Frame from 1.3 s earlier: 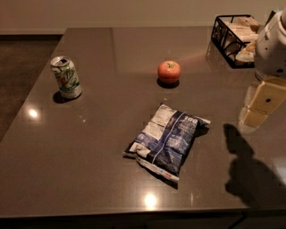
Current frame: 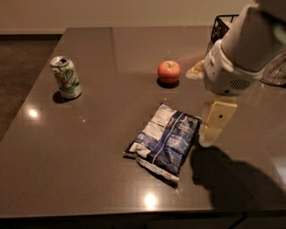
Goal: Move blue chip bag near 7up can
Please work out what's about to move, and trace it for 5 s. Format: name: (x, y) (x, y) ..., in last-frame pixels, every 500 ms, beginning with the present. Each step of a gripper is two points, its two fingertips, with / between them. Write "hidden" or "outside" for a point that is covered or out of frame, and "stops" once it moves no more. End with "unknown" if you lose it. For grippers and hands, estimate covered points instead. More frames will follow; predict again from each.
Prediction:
blue chip bag: (165, 141) (165, 141) (165, 141) (164, 140) (155, 132) (142, 120) (130, 109) (113, 104) (99, 103) (90, 103) (86, 103)
robot gripper: (205, 144)/(187, 76) (194, 157)/(171, 93) (186, 165)/(160, 103) (178, 155)/(162, 115) (165, 140)/(154, 113) (150, 124)/(142, 105) (134, 107)/(129, 98) (118, 103)/(113, 93) (104, 101)/(100, 92) (94, 102)/(91, 92) (89, 102)/(87, 92)

